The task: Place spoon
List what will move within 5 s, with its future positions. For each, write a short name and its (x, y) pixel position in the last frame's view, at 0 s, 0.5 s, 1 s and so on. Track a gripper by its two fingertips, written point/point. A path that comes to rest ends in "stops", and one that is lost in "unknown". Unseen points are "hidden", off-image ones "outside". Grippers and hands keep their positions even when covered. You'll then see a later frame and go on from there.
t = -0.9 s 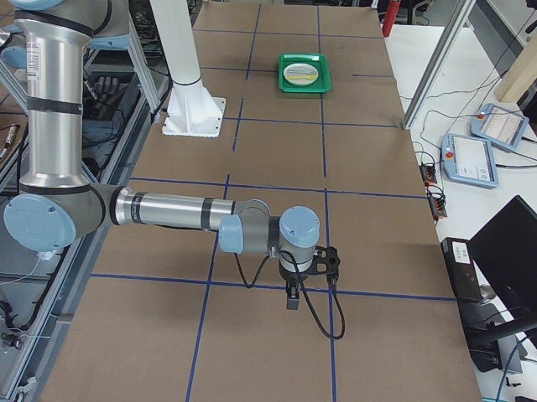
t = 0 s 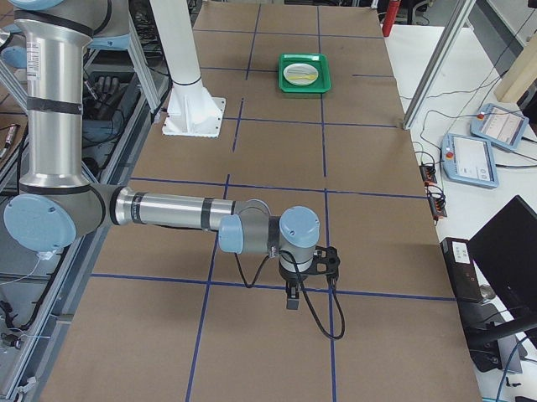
right gripper: outside outside (312, 45)/(312, 43) (304, 67)/(304, 64) (301, 75)/(301, 72) (300, 77)/(300, 75) stops

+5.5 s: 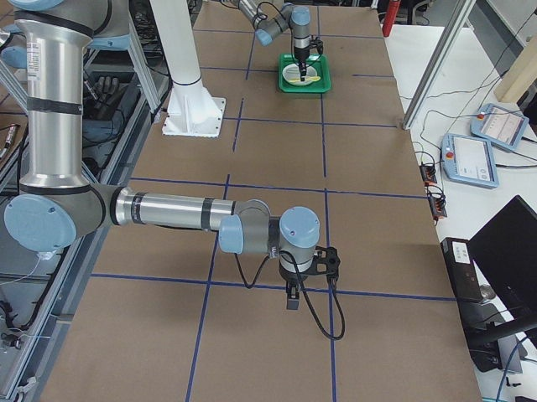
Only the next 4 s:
right gripper: (303, 81)/(303, 80) (304, 81)/(304, 78) (305, 80)/(305, 77) (307, 73)/(307, 70) (310, 62)/(310, 59) outside outside outside outside

